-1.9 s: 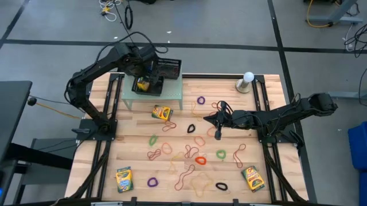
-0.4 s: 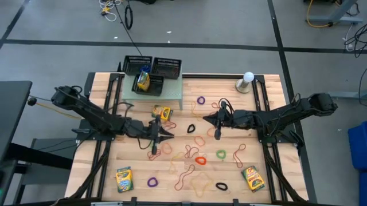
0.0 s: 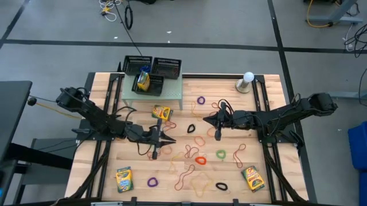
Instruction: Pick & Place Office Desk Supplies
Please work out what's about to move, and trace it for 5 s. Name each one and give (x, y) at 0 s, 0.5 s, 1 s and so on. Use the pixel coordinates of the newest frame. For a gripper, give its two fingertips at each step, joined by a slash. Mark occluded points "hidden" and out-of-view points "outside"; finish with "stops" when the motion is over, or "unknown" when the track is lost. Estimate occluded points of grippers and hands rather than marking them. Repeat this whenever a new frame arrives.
orange rubber band: (212, 132) (212, 132) (212, 132) (212, 132) (212, 132) (212, 132) (212, 132) (212, 132) (209, 130) (205, 127) (200, 119)
robot's left gripper: (176, 140)/(176, 142) (175, 137)/(175, 139) (175, 136)/(175, 137) (173, 147)/(173, 148) (172, 153)/(172, 154) (178, 157)/(178, 158) (178, 157)/(178, 158) (178, 157)/(178, 158) (177, 160)/(177, 161) (170, 151)/(170, 151) (170, 145)/(170, 146)
robot's right gripper: (203, 119)/(203, 118) (203, 119)/(203, 118) (203, 119)/(203, 118) (203, 119)/(203, 118) (203, 119)/(203, 118) (203, 126)/(203, 125) (220, 137)/(220, 137) (213, 141)/(215, 138) (208, 135)/(209, 132) (208, 135)/(208, 135) (203, 128)/(203, 128)

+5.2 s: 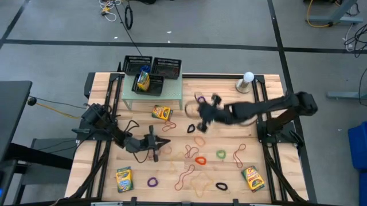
orange rubber band: (196, 106) (179, 64) (170, 62) (170, 70) stops
robot's left gripper: (170, 140)/(171, 141) (172, 136)/(172, 137) (172, 136)/(172, 137) (173, 134)/(173, 135) (173, 138)/(174, 139) (174, 143)/(174, 143) (159, 146)/(159, 147) (153, 142)/(156, 147) (152, 140)/(156, 148) (154, 144)/(155, 151) (157, 146)/(158, 153)
robot's right gripper: (197, 109)/(197, 109) (179, 65)/(179, 65) (170, 62)/(170, 62) (171, 66)/(174, 62) (189, 90)/(189, 89) (202, 111)/(202, 111) (203, 113)/(203, 113) (202, 119)/(202, 118) (203, 120)/(203, 119) (195, 121)/(197, 118) (191, 125)/(192, 123)

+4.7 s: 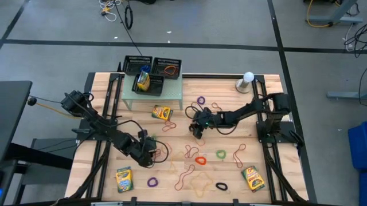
black hair tie: (192, 128) (186, 129) (185, 130) (184, 130) (183, 130) (183, 130) (183, 130) (184, 129) (183, 129) stops
robot's left gripper: (155, 145)/(156, 152) (160, 145)/(161, 151) (164, 144)/(165, 151) (166, 145)/(167, 152) (168, 142)/(169, 149) (178, 144)/(180, 152) (179, 146)/(179, 154) (172, 132)/(173, 136) (173, 128)/(174, 131) (176, 130)/(178, 135) (177, 130)/(178, 136)
robot's right gripper: (191, 125)/(193, 121) (191, 125)/(191, 124) (190, 125)/(191, 122) (187, 129)/(188, 126) (187, 129)/(187, 129) (183, 132)/(183, 132) (186, 126)/(189, 122) (186, 129)/(188, 125) (185, 127)/(186, 127) (183, 128)/(183, 127) (181, 129)/(181, 128)

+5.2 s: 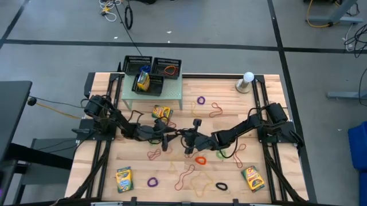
black hair tie: (180, 132) (181, 132) (180, 130) (171, 128) (160, 103) (139, 67) (135, 61) (136, 68) stops
robot's left gripper: (177, 130)/(178, 135) (178, 132)/(178, 134) (176, 130)/(177, 131) (168, 127)/(169, 128) (155, 102)/(156, 103) (139, 62)/(140, 62) (133, 60)/(134, 60) (130, 62)/(134, 64) (118, 59)/(123, 61) (138, 86)/(138, 86) (150, 107)/(150, 107)

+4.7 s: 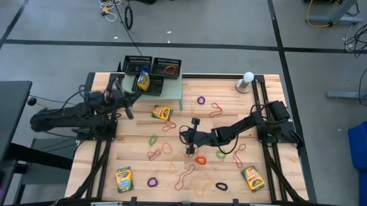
robot's left gripper: (143, 93)/(143, 94) (154, 113)/(154, 114) (167, 126)/(167, 127) (178, 136)/(178, 136) (178, 150)/(178, 156) (167, 149)/(167, 156) (163, 150)/(163, 156) (154, 150)/(154, 157) (155, 155)/(155, 155) (172, 120)/(172, 120) (167, 63)/(167, 63)
robot's right gripper: (180, 133)/(180, 133) (184, 134)/(184, 134) (207, 133)/(207, 133) (210, 132)/(212, 130) (206, 136)/(208, 132) stops

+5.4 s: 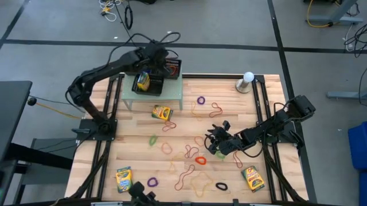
red rubber band: hidden hidden hidden hidden hidden hidden (163, 61) (165, 62) (168, 63) (171, 66) (171, 66)
robot's left gripper: (165, 61)/(165, 62) (166, 62)/(169, 65) (162, 60)/(166, 64) (161, 61)/(166, 68) (164, 61)/(167, 69) (164, 63)/(169, 71) (162, 62)/(169, 66) (163, 60)/(170, 65) (163, 62)/(169, 67) stops

